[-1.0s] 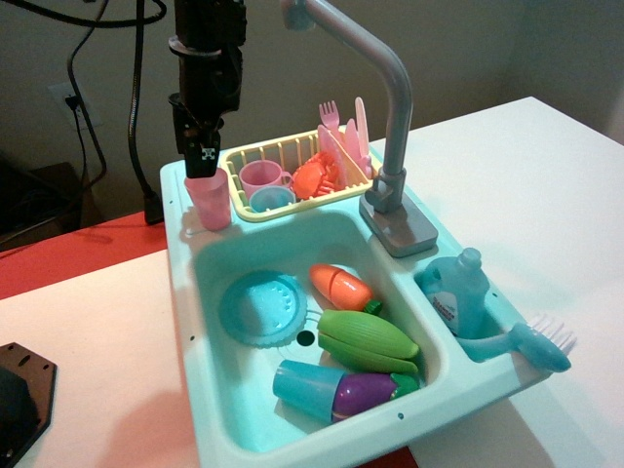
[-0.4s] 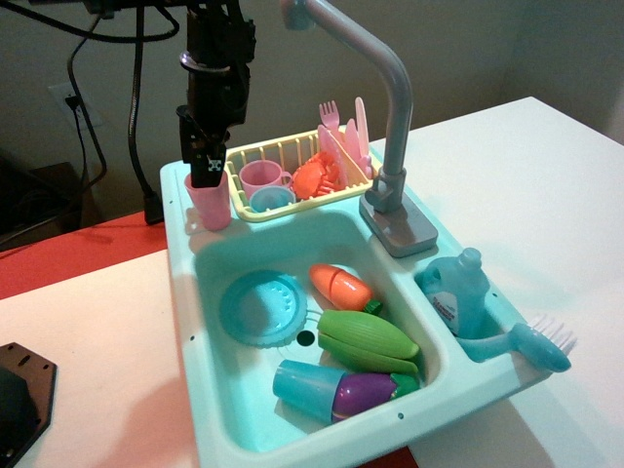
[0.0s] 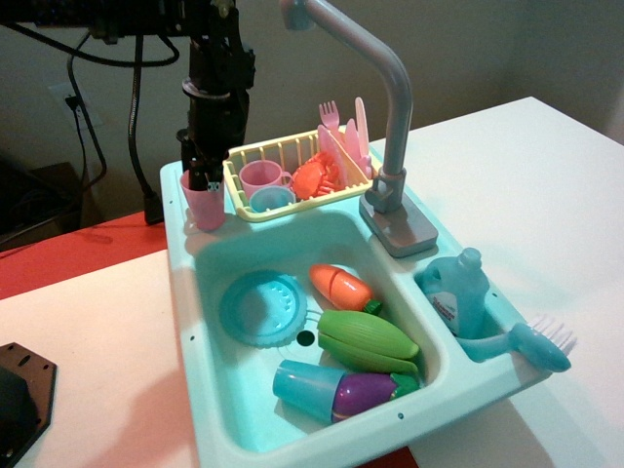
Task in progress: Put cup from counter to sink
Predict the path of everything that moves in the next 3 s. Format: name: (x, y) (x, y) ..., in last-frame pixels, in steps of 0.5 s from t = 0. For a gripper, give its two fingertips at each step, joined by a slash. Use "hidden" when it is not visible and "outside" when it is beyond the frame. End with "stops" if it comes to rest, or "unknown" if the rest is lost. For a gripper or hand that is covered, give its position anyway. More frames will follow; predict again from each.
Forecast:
pink plastic cup: (205, 200) (197, 192) (215, 182) (254, 201) (276, 249) (289, 285) (289, 295)
black robot gripper: (202, 190)/(201, 179) (195, 185)/(195, 177) (212, 174)/(211, 166) (251, 193)/(249, 185) (276, 247)/(273, 238) (294, 286)/(288, 276) (297, 298)/(285, 282)

